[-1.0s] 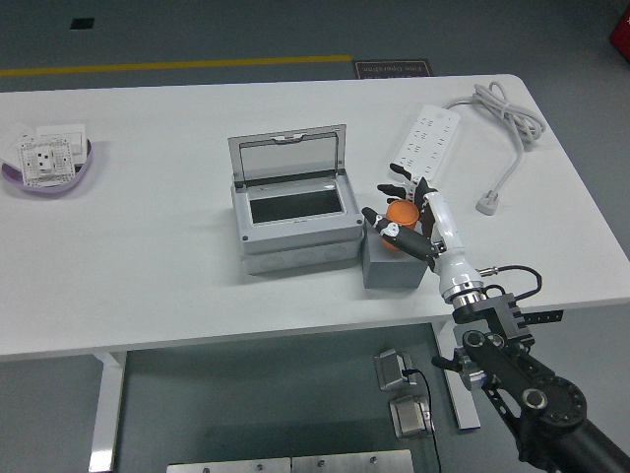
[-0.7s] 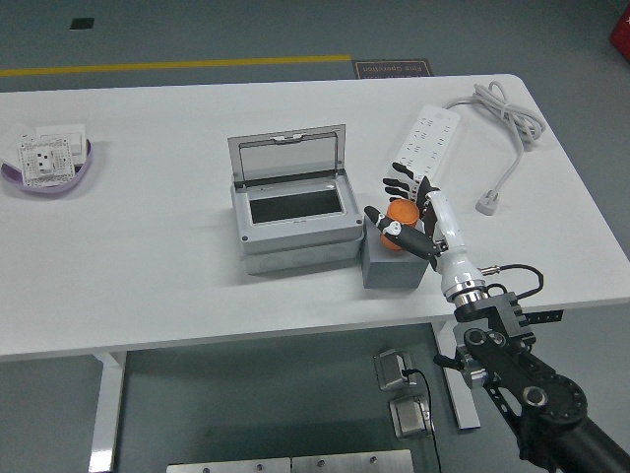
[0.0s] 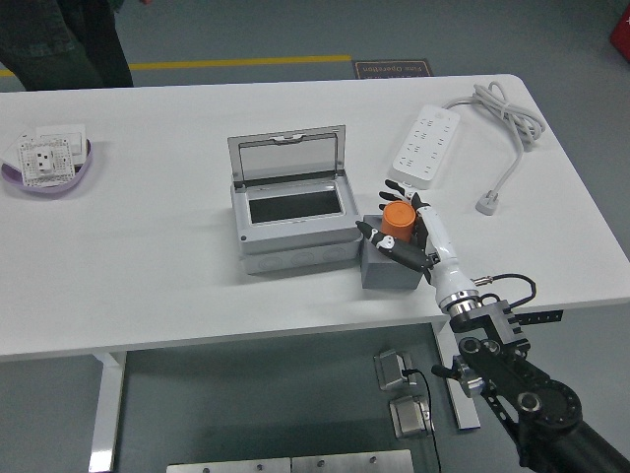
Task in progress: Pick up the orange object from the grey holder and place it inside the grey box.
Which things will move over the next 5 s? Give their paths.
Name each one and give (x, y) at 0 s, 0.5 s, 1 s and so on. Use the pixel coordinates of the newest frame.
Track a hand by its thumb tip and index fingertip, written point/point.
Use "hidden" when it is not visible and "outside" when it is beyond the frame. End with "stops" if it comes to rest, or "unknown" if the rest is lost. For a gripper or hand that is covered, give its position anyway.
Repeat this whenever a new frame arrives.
orange cylinder: (398, 225) (398, 225) (401, 226) (409, 214) (350, 183) (307, 186) (299, 192) (291, 203) (285, 214) stops
white and black robot hand: (357, 224)/(386, 181) (358, 224)/(387, 183) (380, 220)/(380, 195) (383, 207)/(380, 197) (322, 192)/(314, 177) (285, 200)/(274, 187) (278, 210)/(263, 188) (270, 215)/(259, 168) (266, 195)/(268, 139) (272, 139)/(282, 85) (301, 164)/(302, 112)
human hand on the right: outside (261, 20)/(265, 28) (267, 96)/(272, 105) (282, 158)/(296, 170) (283, 144)/(297, 169) (282, 138)/(295, 166) (283, 136)/(295, 167) (283, 136)/(295, 168) (264, 127)/(275, 150) (215, 103)/(224, 106) outside
human hand on the left: outside (85, 81)/(74, 92) (130, 67)/(128, 74) (163, 35)/(165, 44) (87, 14)/(93, 28) outside outside outside outside outside outside

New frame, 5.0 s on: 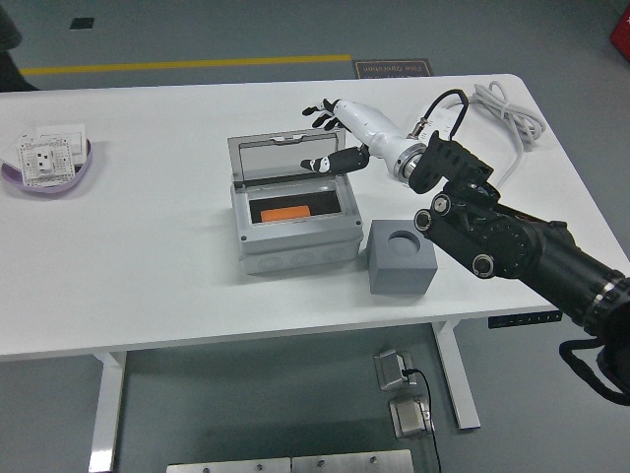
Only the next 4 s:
orange cylinder: (285, 214) (285, 214) (289, 225) (290, 229) (293, 236) stops
grey box with transparent lid: (296, 209) (297, 217) (298, 231) (297, 236) (300, 242) stops
white and black robot hand: (301, 164)/(302, 112) (288, 195)/(283, 142) (292, 220)/(288, 167) (292, 235)/(287, 182) (311, 241)/(300, 190) (324, 218)/(316, 169) (322, 207)/(313, 152) (326, 191)/(323, 136) (340, 169)/(344, 117)

